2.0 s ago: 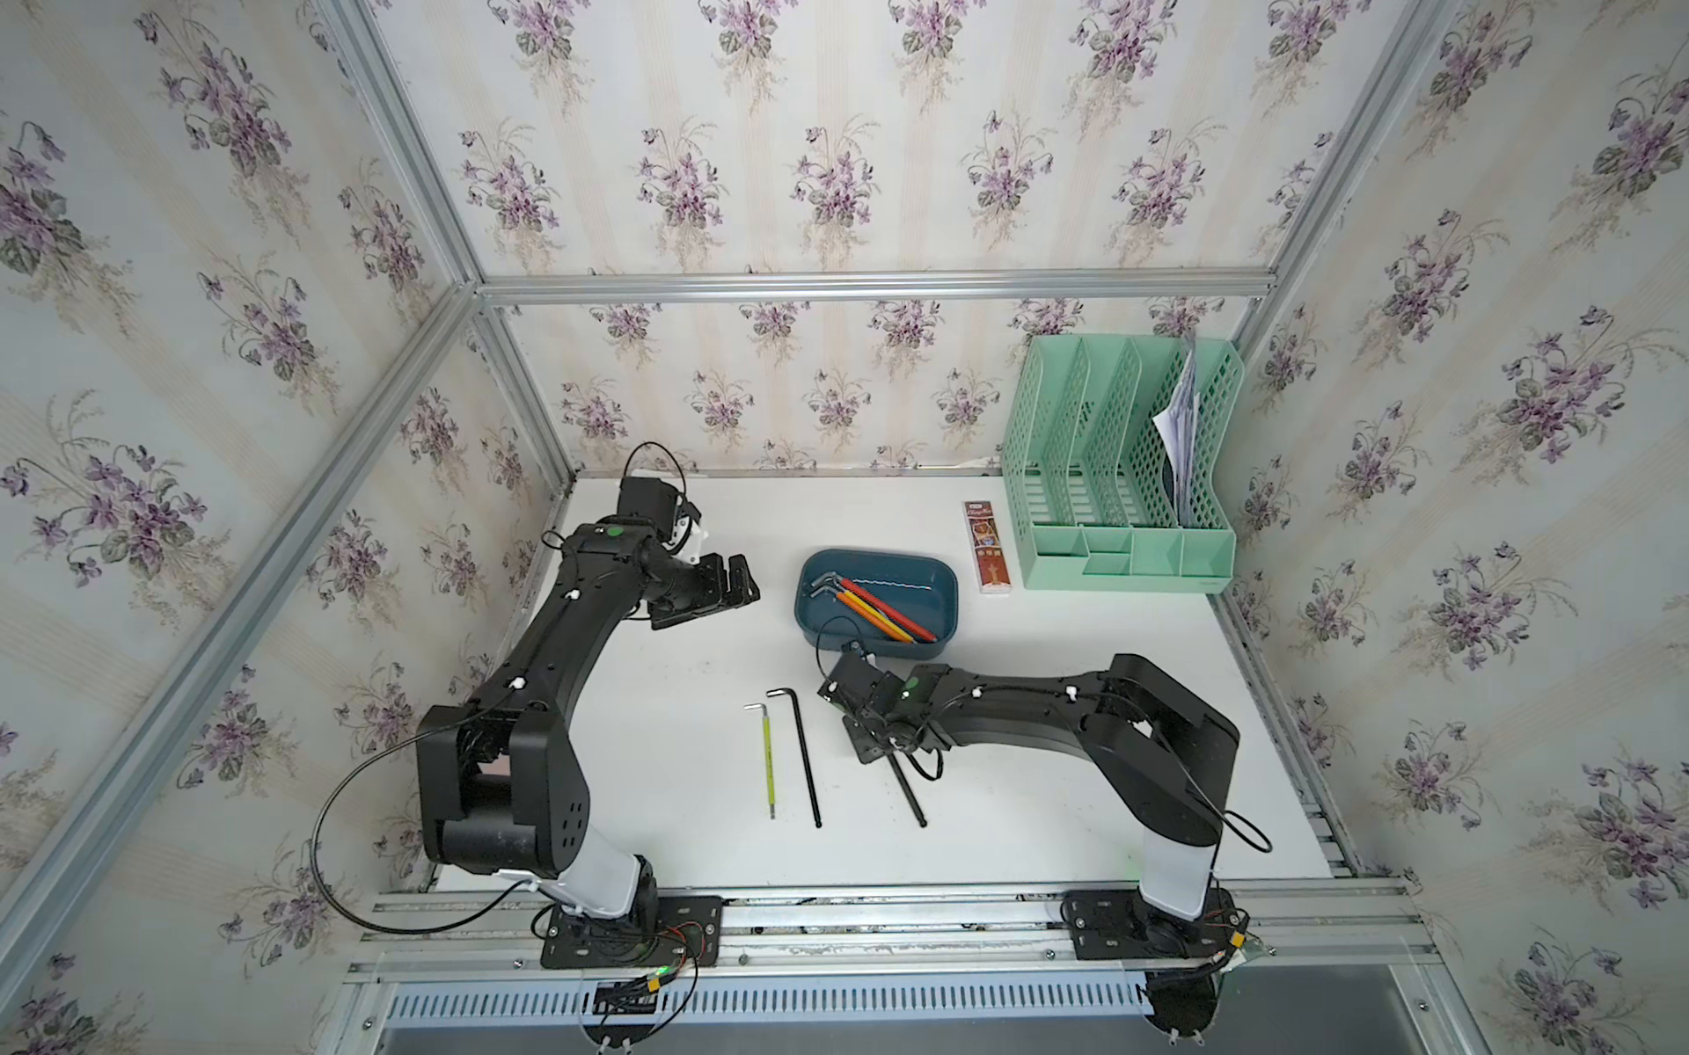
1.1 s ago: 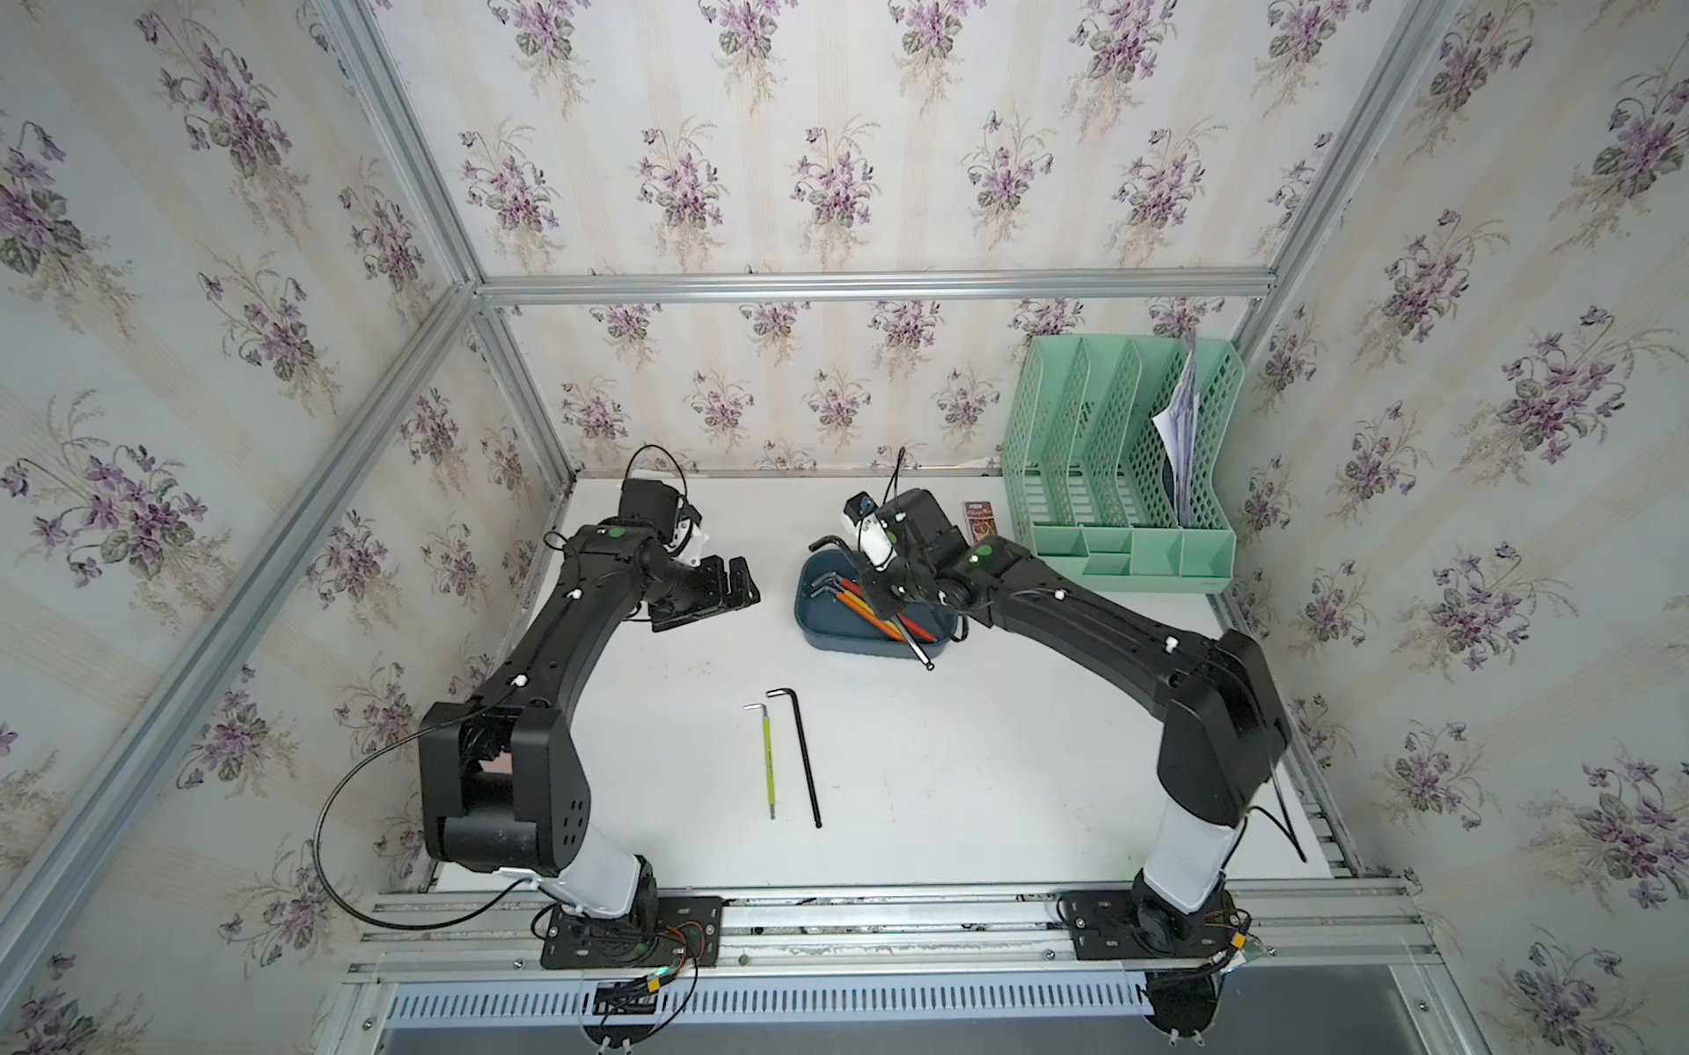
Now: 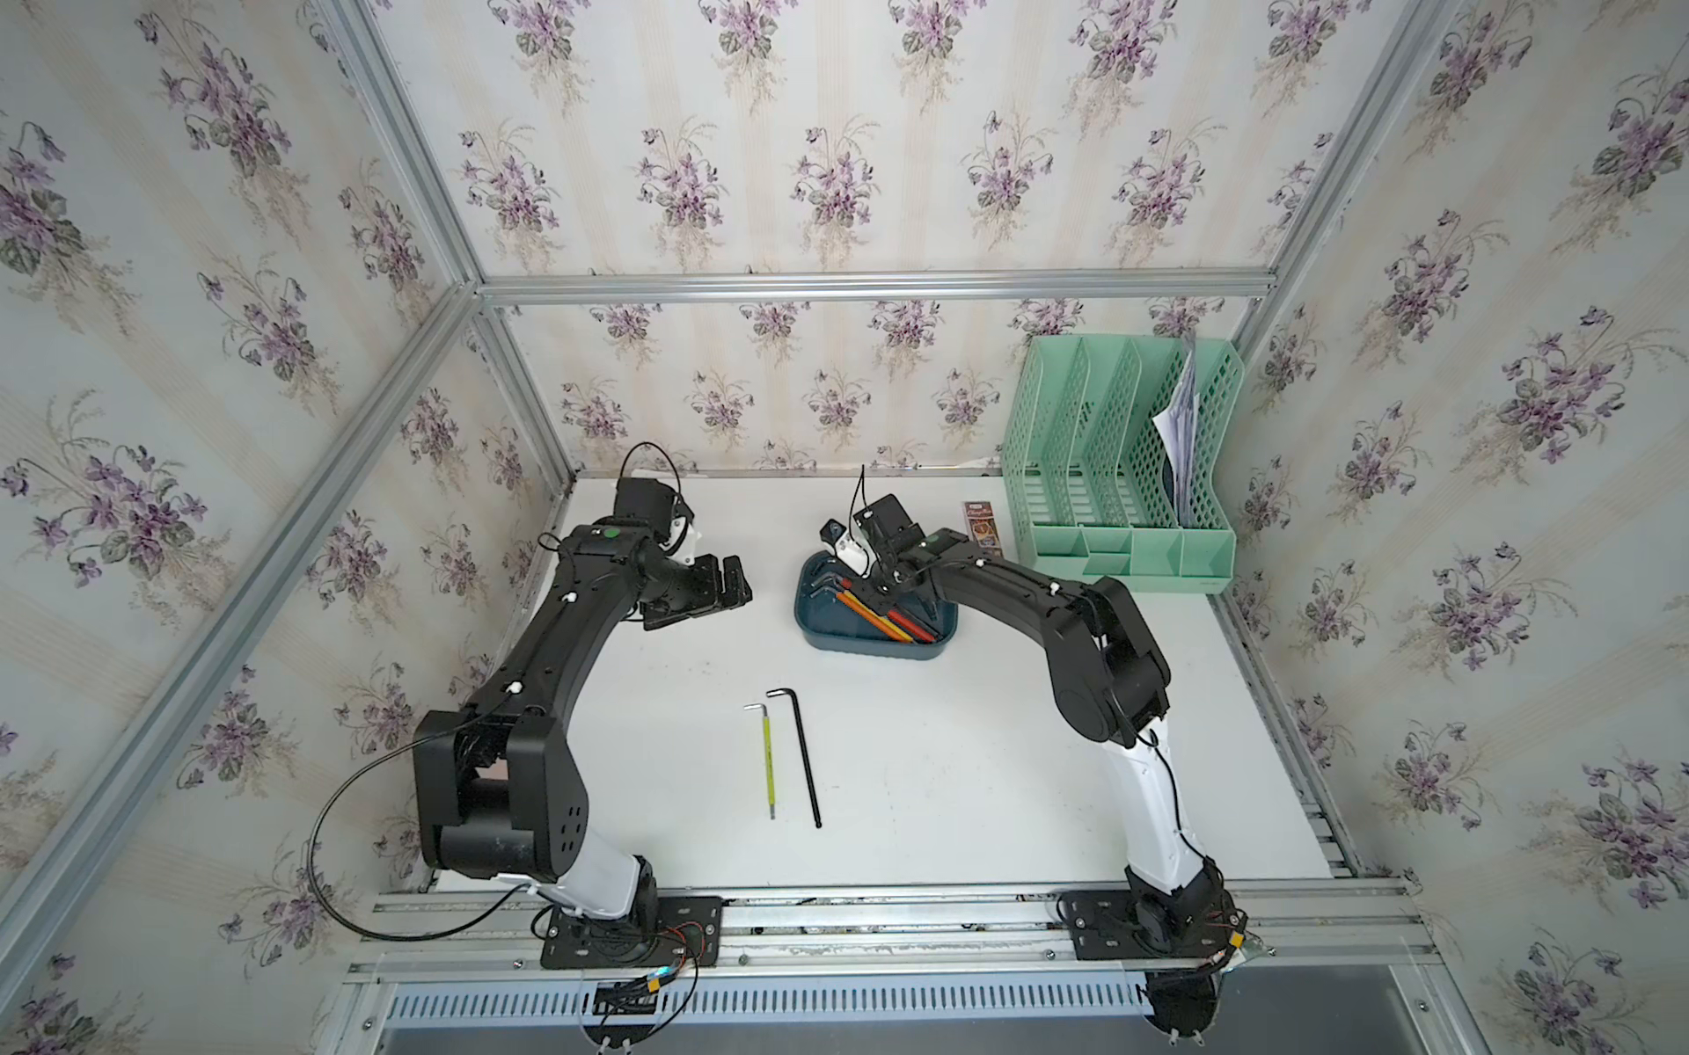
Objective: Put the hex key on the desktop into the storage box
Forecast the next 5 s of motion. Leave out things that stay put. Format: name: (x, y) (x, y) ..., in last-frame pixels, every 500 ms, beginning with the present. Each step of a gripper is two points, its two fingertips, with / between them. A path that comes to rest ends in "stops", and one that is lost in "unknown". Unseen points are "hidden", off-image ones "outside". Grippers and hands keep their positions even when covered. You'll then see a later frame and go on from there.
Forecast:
black hex key: (802, 749) (802, 749) (802, 749) (802, 749) (802, 749) (802, 749) (802, 749) (812, 747) (818, 746) (823, 748) (854, 756)
robot's right gripper: (862, 579)/(864, 576) (863, 575)/(880, 554) (889, 561)/(914, 546) (883, 684)/(910, 678) (847, 714)/(875, 708) (820, 759)/(849, 749) (793, 754)/(822, 744) (812, 758)/(841, 747) (806, 756)/(834, 746) (811, 746)/(829, 739) (846, 748)/(849, 747)

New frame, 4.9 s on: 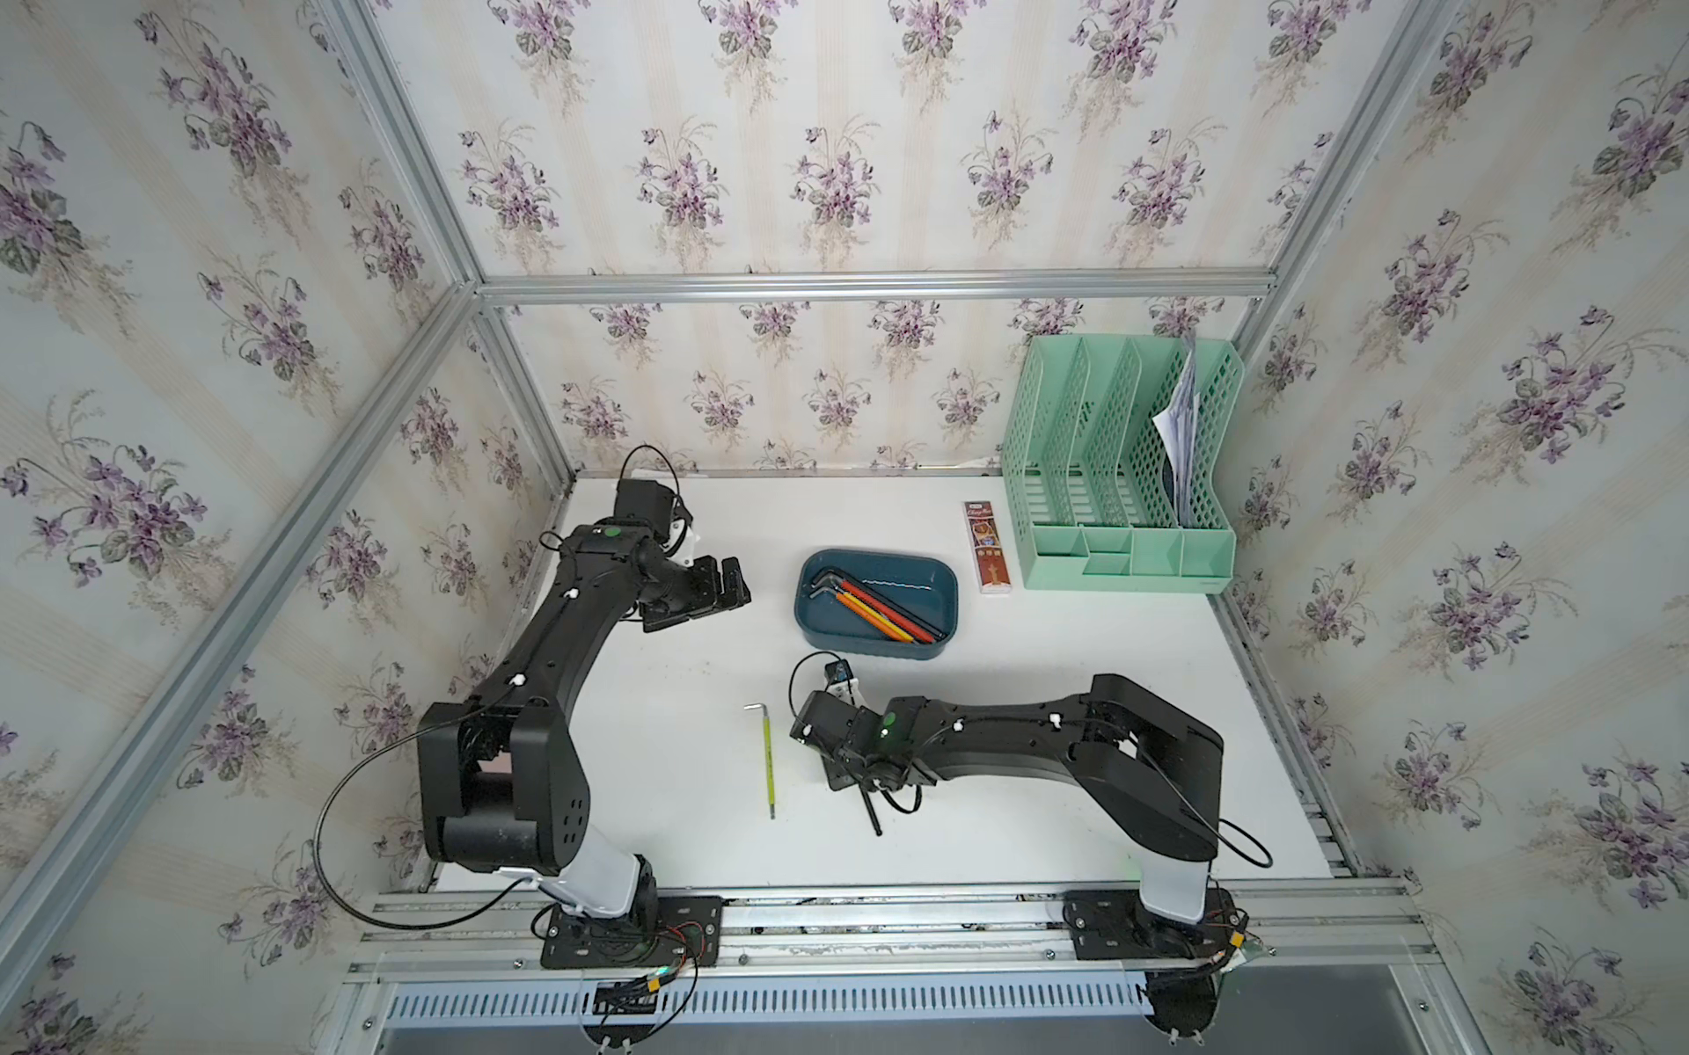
black hex key: (852, 760) (860, 733) (869, 664) (878, 595) stops
robot's left gripper: (692, 614)/(749, 594) (692, 615)/(749, 595) (692, 615)/(750, 595) (693, 614)/(750, 595) (693, 614)/(750, 594) (693, 616)/(750, 596) (695, 615)/(752, 596) (671, 606)/(730, 586) (665, 602)/(723, 580) stops
robot's right gripper: (842, 747)/(845, 746) (851, 721)/(855, 720) (875, 629)/(879, 628) (875, 576)/(878, 575) (871, 575)/(873, 573) (863, 587)/(882, 568) (949, 499)/(982, 488) (867, 625)/(892, 616) (777, 756)/(805, 744) (745, 768)/(775, 755) (779, 766)/(809, 753)

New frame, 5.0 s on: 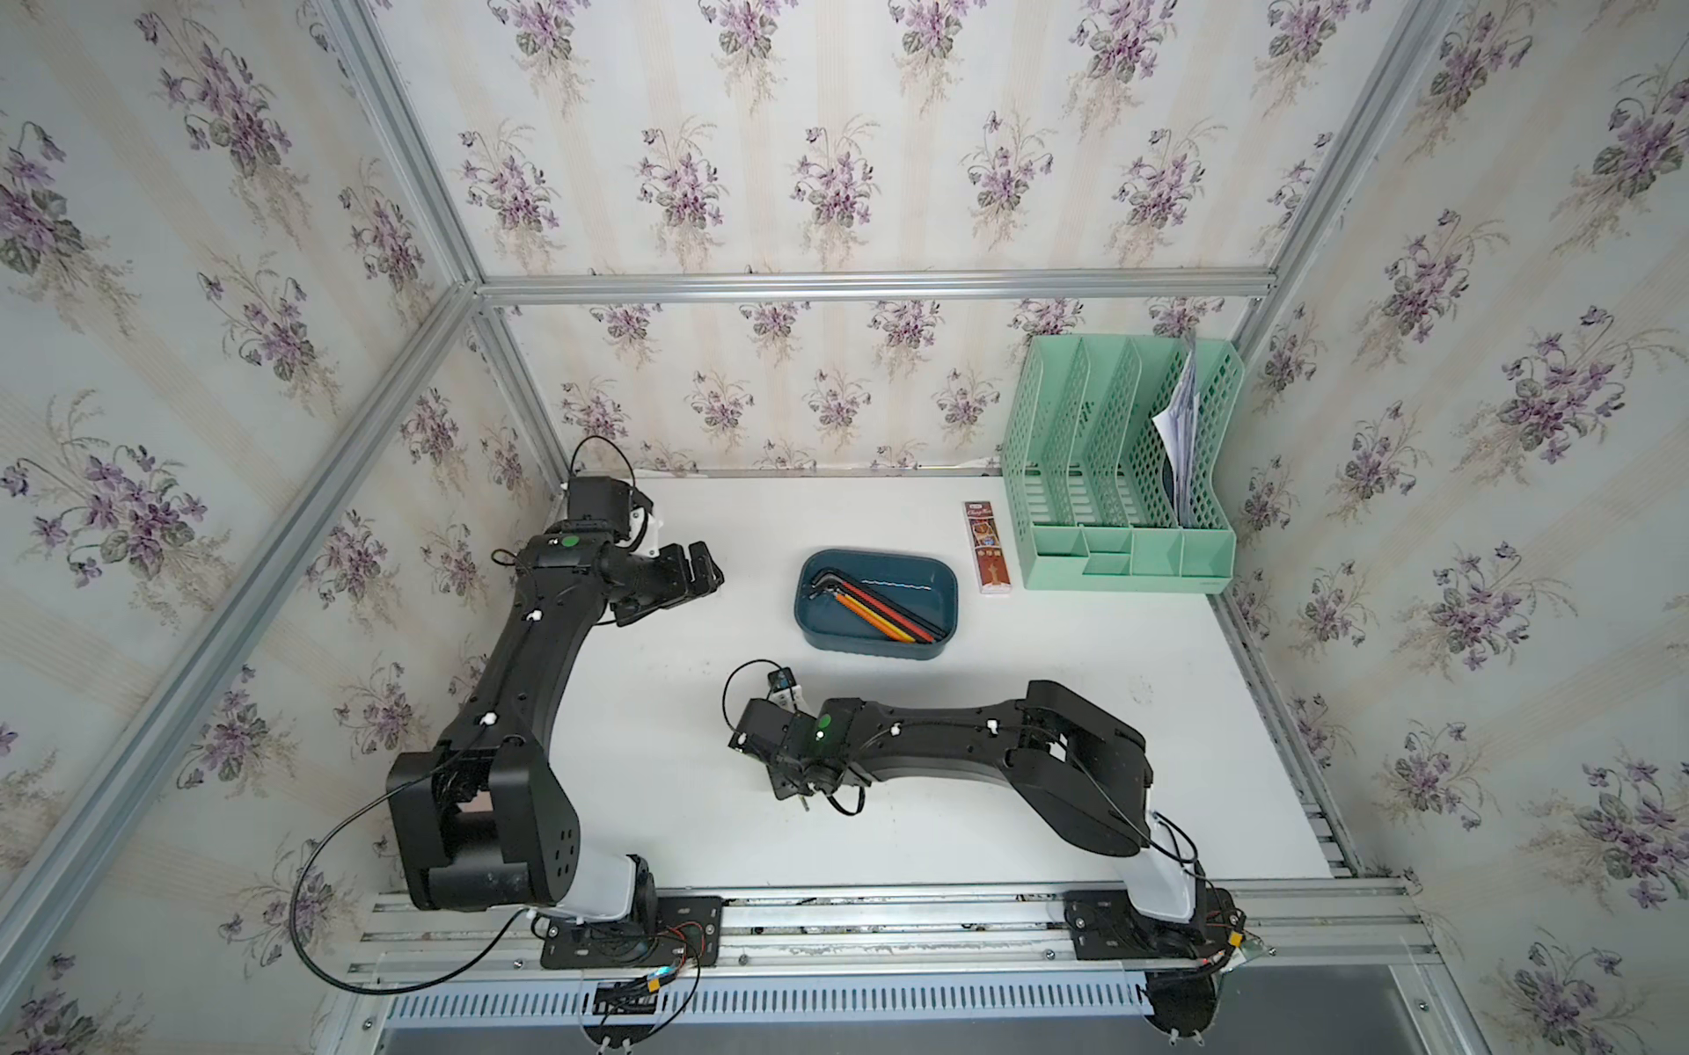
yellow-green hex key: (786, 754) (784, 754) (789, 757) (826, 762) (839, 720) (859, 657) (879, 593) (872, 606) stops
robot's left gripper: (665, 599)/(722, 575) (668, 600)/(724, 576) (669, 601)/(724, 576) (670, 603)/(725, 578) (671, 604)/(725, 578) (672, 605)/(727, 579) (674, 606)/(728, 579) (672, 611)/(728, 585) (652, 609)/(713, 589) (603, 625)/(671, 610) (613, 629)/(679, 619)
robot's right gripper: (779, 766)/(809, 753) (763, 754)/(789, 743) (785, 740)/(785, 740) (812, 735)/(814, 734) (820, 693)/(823, 692) (866, 610)/(868, 609) (858, 567)/(860, 565) (856, 588)/(877, 574) (903, 576)/(956, 553) (1058, 582)/(1128, 587) (1102, 612)/(1169, 630)

